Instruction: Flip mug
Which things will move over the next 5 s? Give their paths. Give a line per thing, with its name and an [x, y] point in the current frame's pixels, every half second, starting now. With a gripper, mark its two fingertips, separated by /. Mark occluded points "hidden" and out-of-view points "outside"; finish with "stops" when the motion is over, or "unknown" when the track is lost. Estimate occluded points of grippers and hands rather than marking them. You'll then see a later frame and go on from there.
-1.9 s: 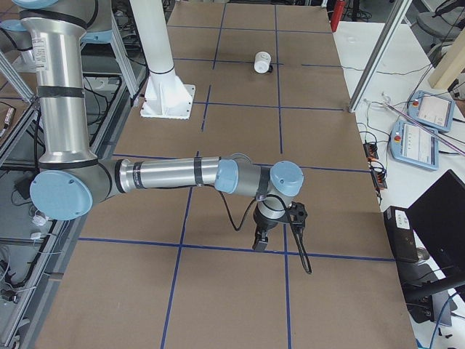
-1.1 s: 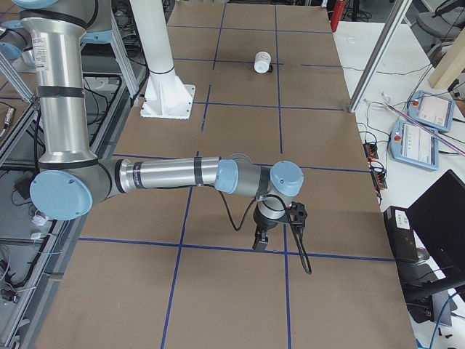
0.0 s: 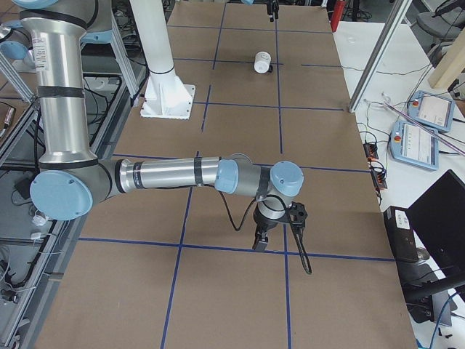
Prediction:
robot's left gripper: [273, 24]/[268, 26] [267, 37]/[265, 37] [263, 44]/[264, 42] [262, 49]/[265, 46] [262, 55]/[265, 50] [262, 59]/[265, 54] [260, 61]/[262, 57] [260, 63]/[261, 60] stops

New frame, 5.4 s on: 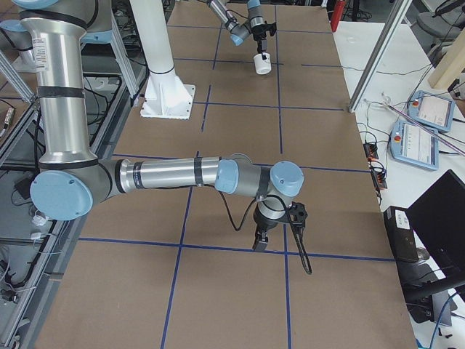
white mug with black handle: [263, 64] [266, 67] [268, 71] [269, 76] [266, 85] [266, 88] [265, 91] [262, 94] [258, 97] [255, 99] [254, 100]
robot's left gripper: [262, 63]/[262, 63] [265, 66]/[265, 65] [269, 69]/[269, 69] [268, 79]/[268, 79] [263, 91]/[262, 91] [261, 97]/[261, 97] [260, 97]/[260, 98] [257, 98]/[257, 99] [249, 103]/[249, 103] [247, 102]/[243, 107] [253, 91]/[245, 100]

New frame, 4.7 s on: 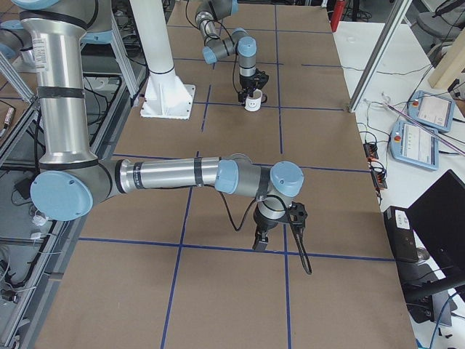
robot's left gripper: [249, 99]/[242, 107] [257, 84]/[249, 92] [265, 68]/[259, 76] [277, 52]/[273, 59] [281, 25]/[277, 33] [275, 5]/[270, 11] outside/[263, 2] outside outside stops

